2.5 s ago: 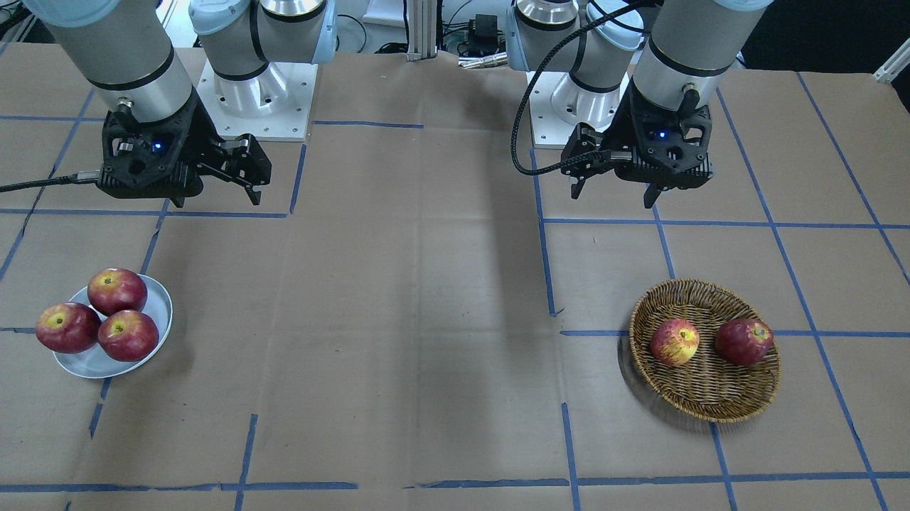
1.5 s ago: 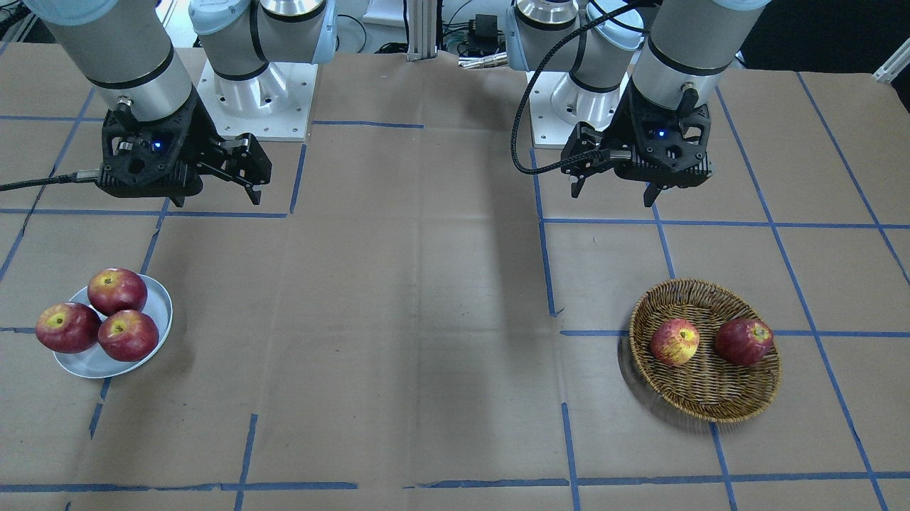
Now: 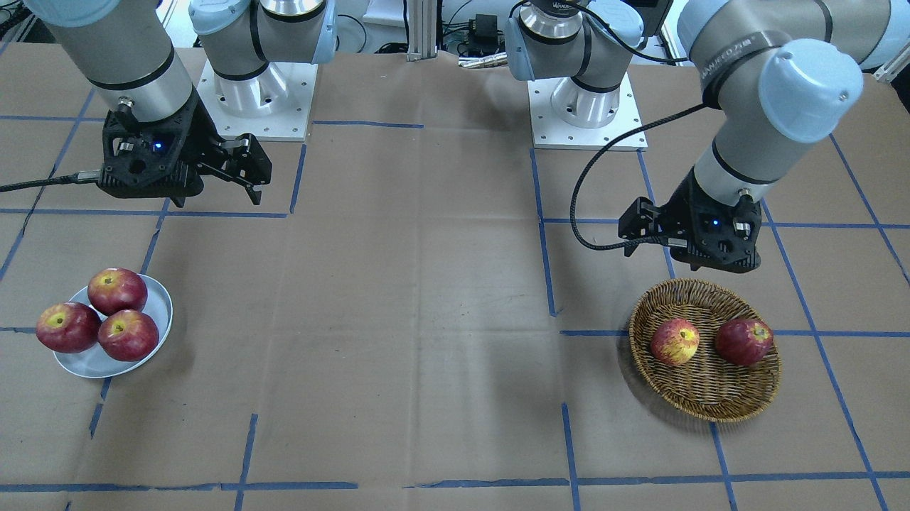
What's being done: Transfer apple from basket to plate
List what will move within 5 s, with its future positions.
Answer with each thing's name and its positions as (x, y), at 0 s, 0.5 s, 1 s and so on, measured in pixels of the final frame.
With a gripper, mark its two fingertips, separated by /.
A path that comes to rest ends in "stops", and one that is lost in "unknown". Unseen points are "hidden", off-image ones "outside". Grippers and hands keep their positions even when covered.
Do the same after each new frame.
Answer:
red-yellow apple: (675, 342) (675, 342) (675, 342) (676, 342) (677, 343) (678, 343) (650, 333) (616, 321) hidden (411, 322) (411, 322)
robot's left gripper: (688, 267)/(628, 254) (709, 317)/(654, 304) (707, 350)/(654, 338) (698, 353)/(647, 341) (690, 353)/(642, 342) (681, 352)/(650, 345) (676, 342)/(647, 337) (565, 317)/(534, 317) (449, 326)/(418, 325) (426, 328)/(397, 327) (426, 328)/(397, 328)

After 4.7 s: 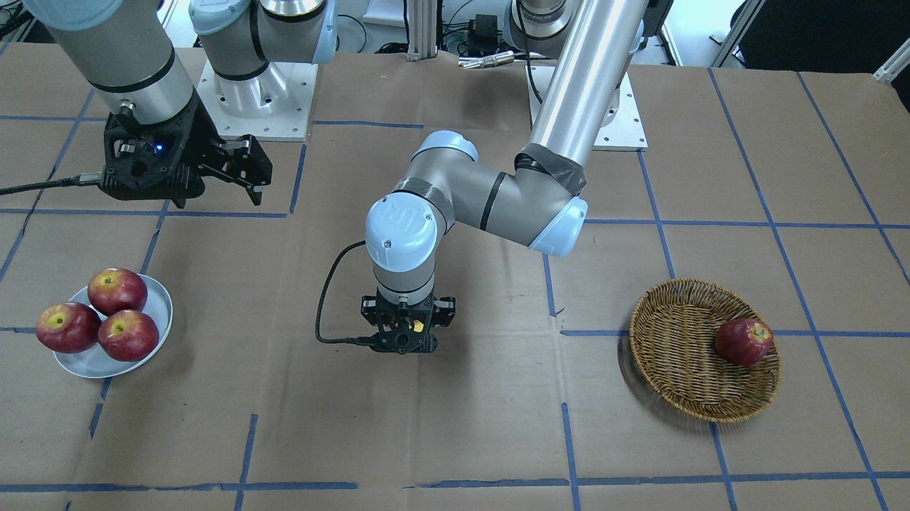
robot's left gripper: (425, 329)/(397, 328) (426, 328)/(397, 328) (427, 330)/(396, 329) (436, 326)/(387, 326) (480, 295)/(421, 294) (606, 218)/(539, 216) (654, 192)/(582, 185) (659, 201)/(586, 193) stops
robot's right gripper: (257, 200)/(188, 203) (256, 200)/(187, 203) (256, 200)/(187, 203) (256, 200)/(187, 203) (256, 200)/(187, 203) (258, 202)/(189, 204) (318, 235)/(251, 236) (402, 283)/(342, 285) (429, 318)/(374, 321) (432, 326)/(381, 331) (440, 320)/(392, 326)

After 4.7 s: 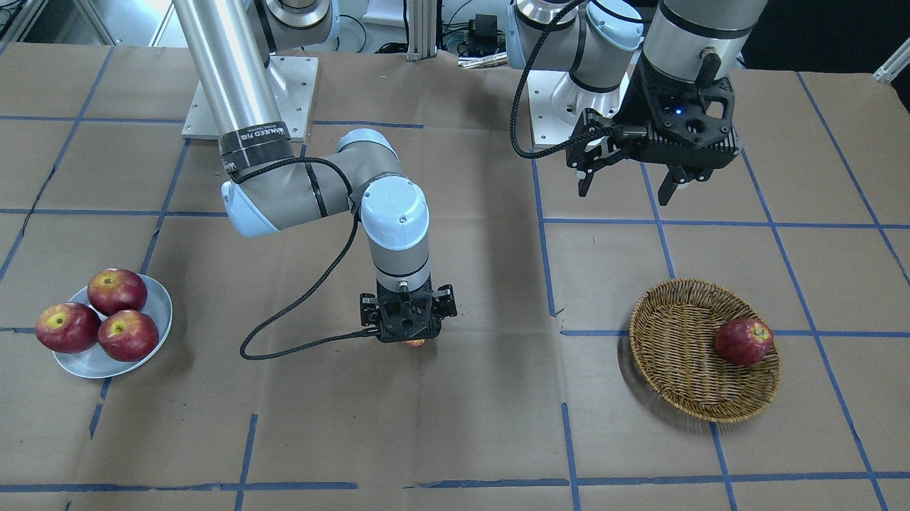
red-yellow apple: (411, 322) (414, 323) (377, 330) (336, 337) (267, 332) (160, 313) (79, 298) stops
robot's right gripper: (436, 323)/(386, 328) (438, 321)/(392, 327) (426, 330)/(396, 334) (397, 339)/(366, 342) (277, 336)/(242, 341) (148, 311)/(111, 318) (103, 299)/(67, 307) (106, 302)/(71, 310) (105, 302)/(71, 310) (111, 298)/(59, 310) (98, 296)/(31, 310)

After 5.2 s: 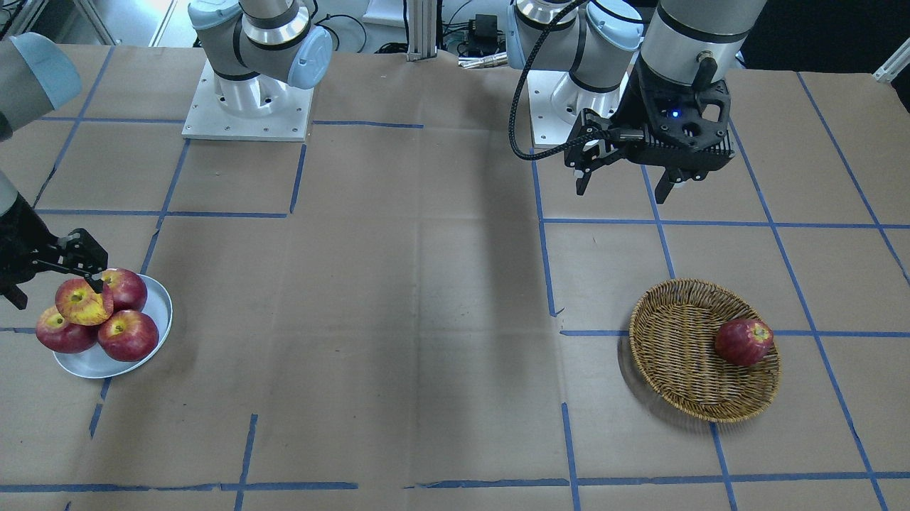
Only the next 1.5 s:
robot's right gripper: (99, 291)/(29, 305) (134, 259)/(61, 269) (224, 208)/(151, 209) (241, 193)/(169, 192)

